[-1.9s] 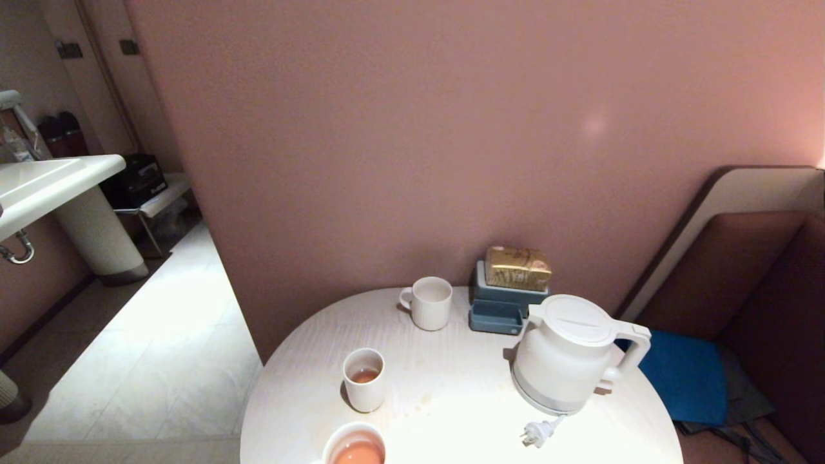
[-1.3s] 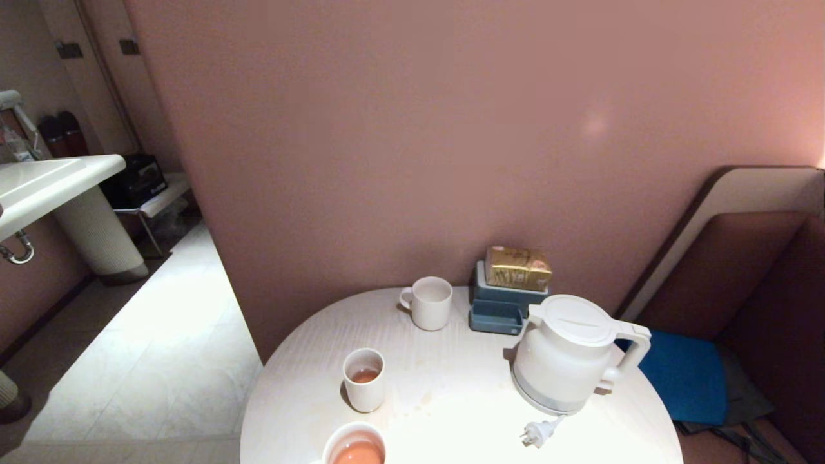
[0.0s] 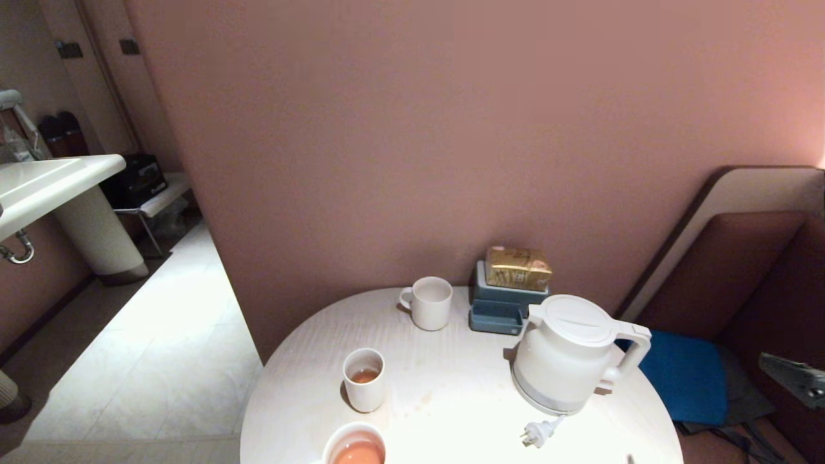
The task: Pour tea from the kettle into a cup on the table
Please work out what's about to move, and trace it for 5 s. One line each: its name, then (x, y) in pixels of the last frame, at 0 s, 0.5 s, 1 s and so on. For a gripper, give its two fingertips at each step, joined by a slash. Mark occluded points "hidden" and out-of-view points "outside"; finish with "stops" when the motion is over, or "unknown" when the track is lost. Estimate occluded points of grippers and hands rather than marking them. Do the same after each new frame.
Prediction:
robot's right gripper: (756, 353)/outside (685, 415)/(772, 417) (645, 396)/(719, 404) (635, 383)/(705, 392) (629, 383)/(697, 391) (628, 371)/(695, 378) (623, 352)/(685, 358) (613, 337)/(672, 340) (606, 326)/(662, 327) stops

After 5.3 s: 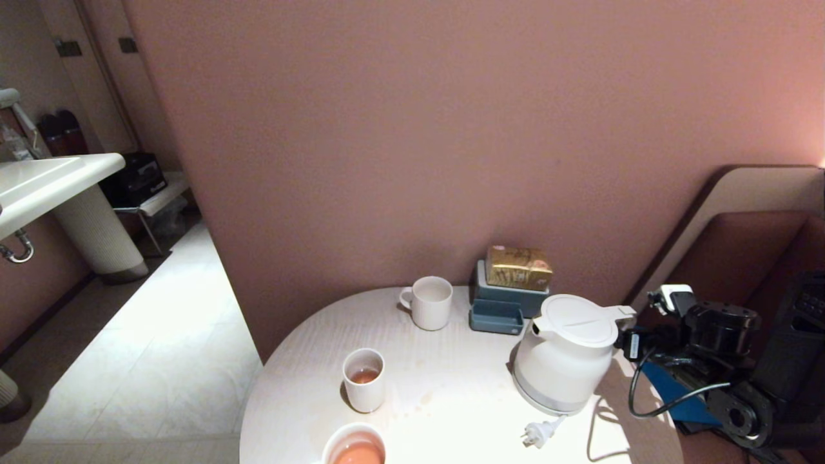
white electric kettle: (567, 352) (567, 352) (567, 352) (569, 346) (571, 345) (567, 343) (567, 339) (568, 335) (562, 324) (518, 317) (475, 327)
robot's right gripper: (608, 324)/(659, 324) (607, 326)/(661, 326) (602, 320)/(650, 319) (623, 318)/(630, 318) (624, 322)/(631, 322) (617, 323)/(624, 323) (622, 302)/(630, 303) (623, 300)/(631, 300) (622, 284)/(630, 285) (577, 272)/(585, 271) (529, 270)/(538, 269)

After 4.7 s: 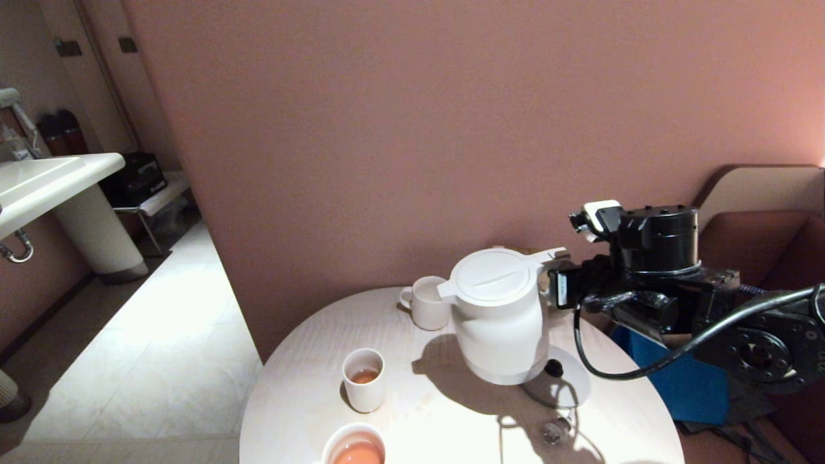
white electric kettle: (500, 314) (463, 333) (435, 354) (429, 362) (428, 358) (427, 349) (427, 342) stops
robot's right gripper: (559, 266)/(568, 265) (518, 278)/(526, 276) (490, 299)/(498, 297) (480, 306)/(488, 303) (473, 300)/(481, 297) (468, 288)/(476, 284) (464, 281)/(471, 276) (461, 275)/(468, 270) stops

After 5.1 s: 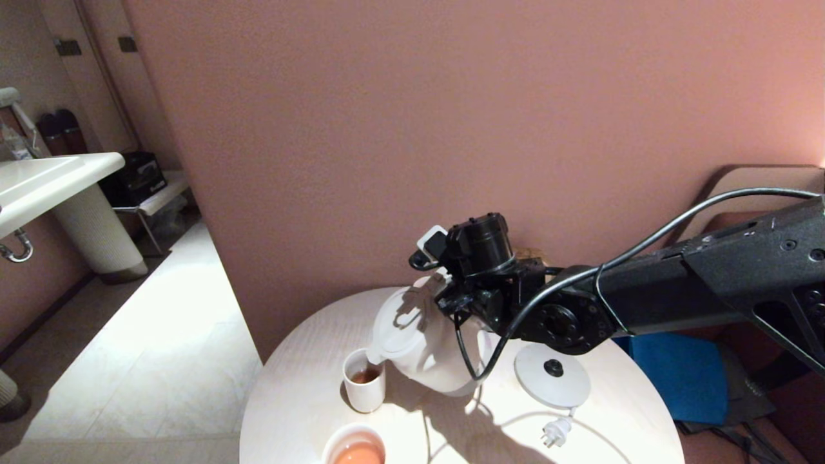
robot's right gripper: (458, 276)/(464, 271) (449, 277)/(455, 271) (447, 278)/(453, 271) (449, 282)/(455, 276) (448, 274)/(454, 267) (446, 273)/(451, 266) (445, 273)/(450, 267) (447, 276)/(451, 269) (444, 270)/(448, 263) (441, 264)/(445, 257) (441, 263)/(445, 256)

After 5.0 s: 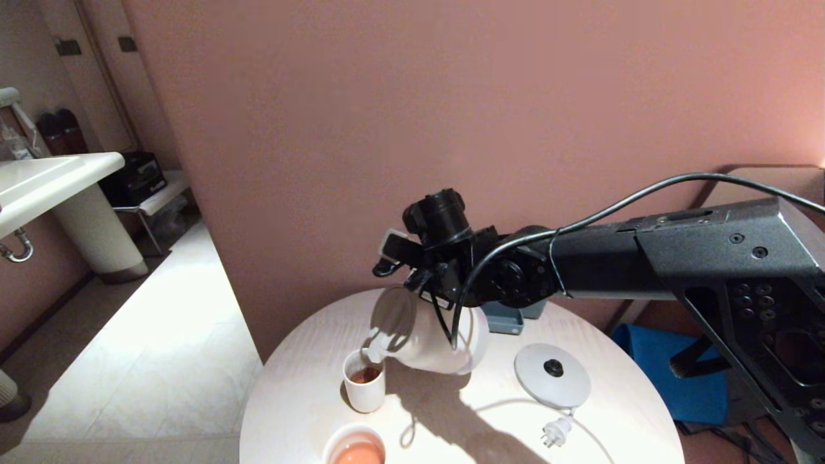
white electric kettle: (427, 325) (423, 316) (422, 316) (421, 315) (419, 313) (418, 314) (418, 324) (423, 336) (424, 348) (438, 358) (454, 368)
robot's right gripper: (441, 263)/(445, 256) (437, 254)/(441, 247) (434, 254)/(437, 246) (434, 253)/(437, 245) (430, 249)/(433, 241) (429, 250)/(431, 243) (436, 266)/(440, 259) (450, 274)/(456, 268) (461, 291)/(468, 287) (495, 308)/(503, 305) (516, 304)/(524, 300)

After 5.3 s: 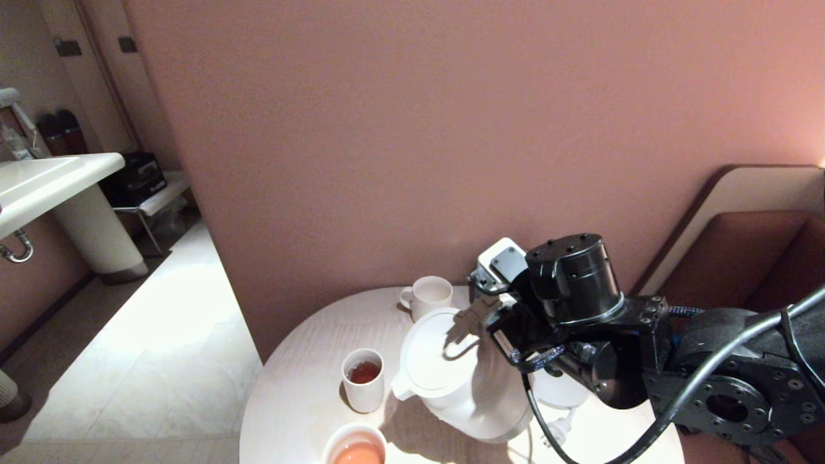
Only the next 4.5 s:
white electric kettle: (463, 374) (451, 385) (439, 395) (433, 404) (429, 409) (425, 405) (423, 406) (422, 408) (420, 410) (417, 414)
robot's right gripper: (506, 300)/(514, 294) (483, 312)/(490, 305) (472, 316)/(479, 309) (457, 319)/(463, 311) (454, 327)/(459, 318) (447, 322)/(451, 313) (443, 323)/(447, 313) (437, 322)/(440, 312) (432, 326)/(435, 316) (432, 328)/(434, 319)

